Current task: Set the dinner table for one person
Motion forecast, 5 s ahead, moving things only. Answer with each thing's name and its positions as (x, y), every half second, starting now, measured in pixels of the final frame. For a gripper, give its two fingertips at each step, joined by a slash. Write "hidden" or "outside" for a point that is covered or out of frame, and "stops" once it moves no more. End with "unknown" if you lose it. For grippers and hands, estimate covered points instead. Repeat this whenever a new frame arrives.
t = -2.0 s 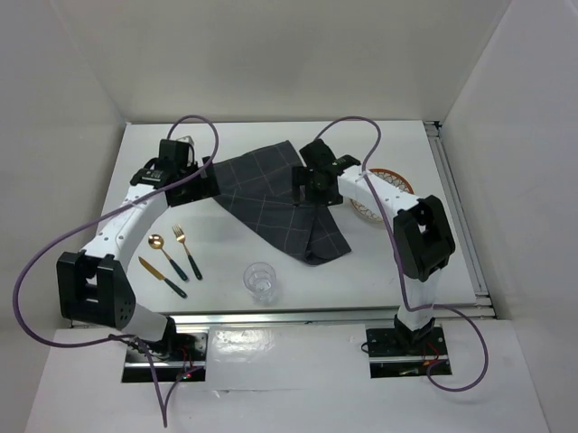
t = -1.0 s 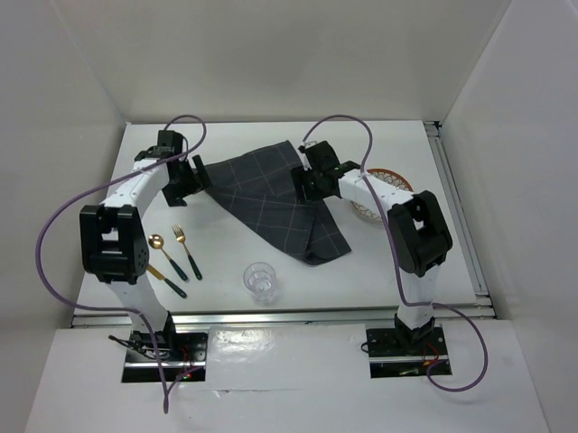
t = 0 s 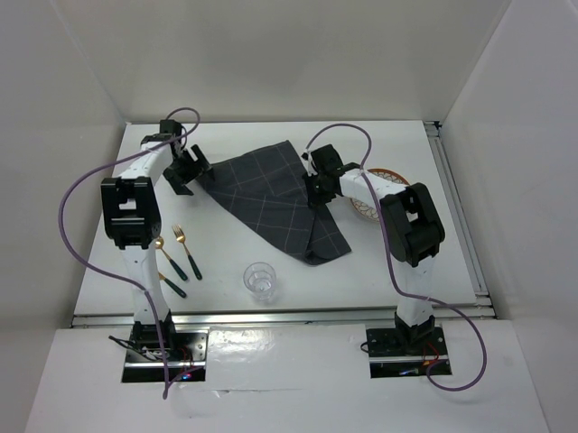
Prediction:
dark checked cloth placemat: (277, 200) (277, 200) (277, 200) (276, 199) (265, 184) (244, 168) (254, 198) (269, 200) stops
robot's left gripper: (192, 193)/(212, 179) (188, 192)/(206, 177) (193, 187)/(204, 178) (198, 179)/(198, 179) (179, 134)/(179, 134) (144, 117)/(144, 117) (169, 139)/(169, 139) (189, 149)/(211, 137) (208, 185)/(208, 185) (208, 210)/(208, 210) (209, 213)/(209, 213)
robot's right gripper: (310, 205)/(312, 205) (310, 203)/(311, 203) (308, 204)/(309, 203) (309, 195)/(310, 195) (325, 148)/(327, 147) (352, 130)/(354, 129) (337, 136)/(338, 136) (332, 147)/(356, 145) (336, 184)/(336, 184) (321, 203)/(321, 203) (312, 214)/(312, 214)

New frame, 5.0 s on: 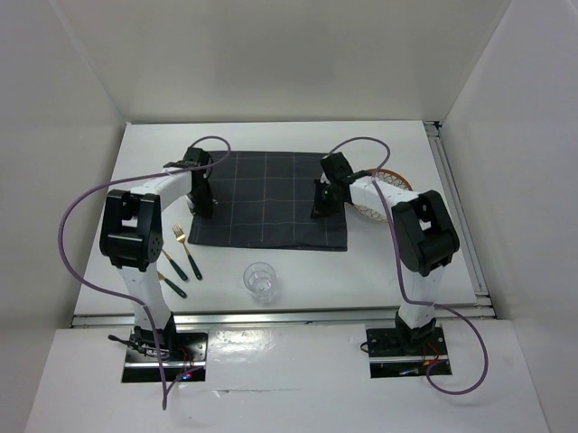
dark checked cloth placemat: (269, 200) (273, 208) (275, 213) (276, 213) (278, 214) stops
robot's left gripper: (209, 216)/(209, 216) (212, 225)/(212, 225) (212, 237)/(212, 237) (219, 235)/(219, 235) (220, 236)/(220, 236) (226, 235)/(226, 235) (224, 216)/(224, 216) (223, 230)/(223, 230) (223, 236)/(223, 236) (218, 215)/(218, 215) (213, 198)/(213, 198)
robot's right gripper: (313, 216)/(313, 216) (319, 235)/(319, 235) (323, 244)/(323, 244) (327, 250)/(327, 250) (331, 253)/(331, 253) (336, 259)/(336, 259) (323, 210)/(346, 217) (387, 202)/(408, 221) (394, 209)/(412, 230) (390, 212)/(403, 228) (397, 213)/(397, 213)

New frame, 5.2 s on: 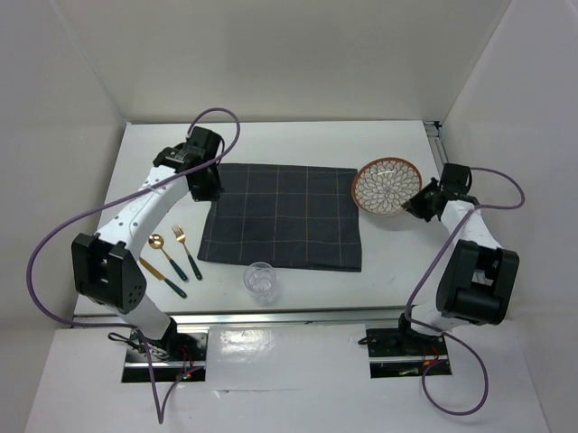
patterned plate with brown rim: (387, 187) (311, 186) (283, 209) stops
clear drinking glass: (260, 281) (260, 281) (260, 281) (260, 281) (260, 281) (260, 273) (289, 211) (315, 186) (336, 174) stops
robot's left gripper: (214, 198)/(214, 198) (201, 190)/(211, 187) (197, 192)/(206, 189) (196, 183)/(208, 180) (182, 176)/(198, 171) (182, 179)/(198, 174) (184, 184)/(200, 179) (182, 196)/(197, 191) (179, 223)/(201, 214) (168, 235)/(185, 225) (182, 256)/(194, 249)
robot's right gripper: (404, 205)/(405, 206) (322, 199)/(323, 200) (308, 214)/(310, 215) (304, 198)/(326, 207) (259, 244)/(283, 237) (269, 271)/(272, 270) (303, 207)/(305, 207) (353, 164)/(355, 164) (347, 176)/(349, 177) (333, 154)/(357, 160) (326, 131)/(354, 136)

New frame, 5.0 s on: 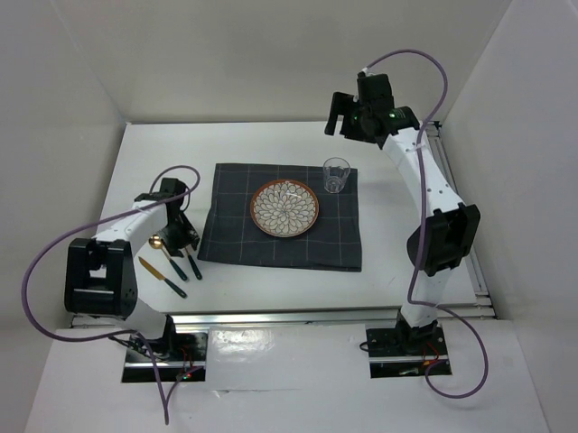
gold fork with green handle: (187, 252) (187, 230) (210, 216) (234, 215) stops
gold spoon with green handle: (168, 257) (168, 257) (168, 257) (168, 257) (168, 257) (168, 257) (168, 257) (167, 248) (209, 218) (309, 204) (330, 221)
robot's left gripper: (182, 255)/(194, 248) (190, 252)/(193, 250) (207, 202)/(211, 201) (231, 222)/(235, 222) (228, 217)/(238, 218) (198, 188)/(218, 185) (164, 268)/(180, 256) (175, 270)/(181, 265) (188, 221)/(194, 218) (314, 225)/(320, 225) (331, 234)/(337, 234)
robot's right gripper: (326, 131)/(354, 136) (329, 149)/(357, 152) (333, 156)/(362, 160) (338, 166)/(366, 170) (337, 166)/(366, 170) (293, 178)/(323, 176) (279, 202)/(307, 197) (307, 191)/(336, 191) (344, 172)/(374, 178) (393, 177)/(420, 191) (397, 178)/(425, 193)

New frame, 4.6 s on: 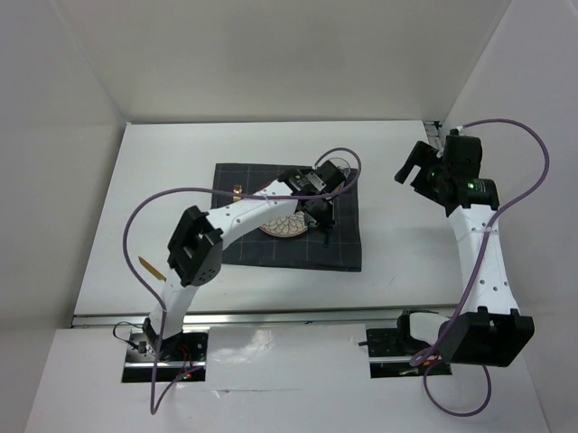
gold spoon with green handle: (328, 213) (331, 223) stops
gold knife with green handle: (163, 277) (163, 277) (163, 277) (163, 277) (163, 277) (163, 277) (165, 276) (201, 223) (295, 211) (341, 224) (344, 229)
robot's left gripper: (325, 232)/(331, 231) (330, 237)/(336, 236) (323, 238)/(339, 236) (203, 262)/(227, 248) (170, 282)/(186, 264) (168, 290)/(183, 271) (174, 286)/(177, 281) (199, 222)/(202, 220) (317, 232)/(321, 232) (343, 240)/(347, 240) (337, 243)/(354, 242)
robot's right gripper: (398, 176)/(425, 191) (397, 179)/(424, 194) (397, 181)/(425, 196) (396, 180)/(424, 194) (390, 183)/(417, 197) (389, 183)/(415, 197) (388, 183)/(415, 197) (388, 182)/(415, 196) (395, 182)/(423, 197) (403, 188)/(431, 204) (403, 190)/(432, 206)

